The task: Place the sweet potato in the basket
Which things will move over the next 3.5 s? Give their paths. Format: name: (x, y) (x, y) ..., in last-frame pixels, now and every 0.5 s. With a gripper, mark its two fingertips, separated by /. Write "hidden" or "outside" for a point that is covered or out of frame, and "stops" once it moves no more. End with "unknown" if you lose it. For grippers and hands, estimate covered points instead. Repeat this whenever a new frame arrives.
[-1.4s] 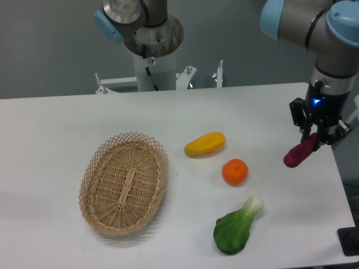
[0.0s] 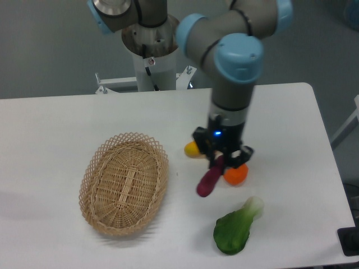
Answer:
purple sweet potato: (211, 177) (162, 177) (129, 180) (126, 184) stops
gripper: (220, 172)/(214, 169) (168, 169)/(163, 166) (139, 173)/(135, 170) (136, 176)/(131, 172) (148, 183)/(126, 166) (206, 187)/(174, 176) (276, 166)/(242, 151) (302, 150)/(272, 130)

